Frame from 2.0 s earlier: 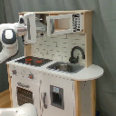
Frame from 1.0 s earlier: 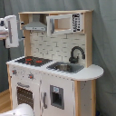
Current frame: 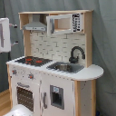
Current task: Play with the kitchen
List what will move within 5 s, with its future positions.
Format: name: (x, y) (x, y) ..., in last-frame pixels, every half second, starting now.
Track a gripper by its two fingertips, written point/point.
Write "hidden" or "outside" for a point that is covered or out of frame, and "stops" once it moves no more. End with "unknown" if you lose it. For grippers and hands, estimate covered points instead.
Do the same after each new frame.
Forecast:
gripper: (17, 27)/(18, 40) (15, 29)/(16, 43) (13, 31)/(14, 45) (10, 33)/(12, 47) (8, 33)/(10, 47) (10, 29)/(13, 44) (19, 28)/(22, 43) (25, 27)/(28, 42) (30, 23)/(33, 38) (34, 20)/(37, 35) (38, 18)/(41, 32)

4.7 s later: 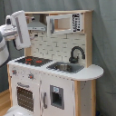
gripper: (35, 20)/(38, 34) (40, 17)/(42, 32) (45, 16)/(47, 30) (50, 18)/(52, 32) (55, 20)/(56, 33) (57, 23)/(58, 30) (59, 27)/(59, 27) (63, 28)/(63, 28) (63, 28)/(63, 28) (60, 25)/(60, 25) (54, 24)/(54, 24)

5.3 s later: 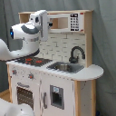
white toy microwave door: (63, 23) (64, 23) (64, 22) (65, 22) (66, 22) stops
gripper: (52, 24)/(52, 24) (52, 23)/(52, 23) (53, 22)/(53, 22) (53, 21)/(53, 21) (53, 22)/(53, 22) (55, 22)/(55, 22) (52, 17)/(52, 17) (50, 10)/(51, 21) (46, 9)/(48, 21) (42, 11)/(44, 22) (36, 13)/(39, 24)

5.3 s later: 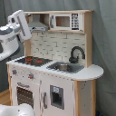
gripper: (31, 15)/(35, 26) (23, 20)/(28, 31) (15, 26)/(21, 36) (10, 36)/(17, 45) (7, 45)/(15, 54) (7, 53)/(14, 62) (11, 60)/(17, 70) (14, 65)/(20, 75) (16, 69)/(21, 79) (22, 71)/(26, 81) (27, 71)/(31, 81)

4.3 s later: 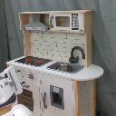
gripper: (20, 71)/(24, 81) (26, 71)/(29, 81) (29, 72)/(32, 82) (30, 72)/(32, 82) (31, 76)/(31, 77) (31, 76)/(31, 76) (31, 76)/(31, 76) stops

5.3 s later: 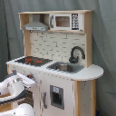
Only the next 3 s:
gripper: (31, 77)/(31, 77) (32, 77)/(32, 77) (32, 77)/(32, 77) (28, 76)/(35, 78) (28, 75)/(35, 79) (22, 74)/(30, 77) (19, 73)/(26, 77)

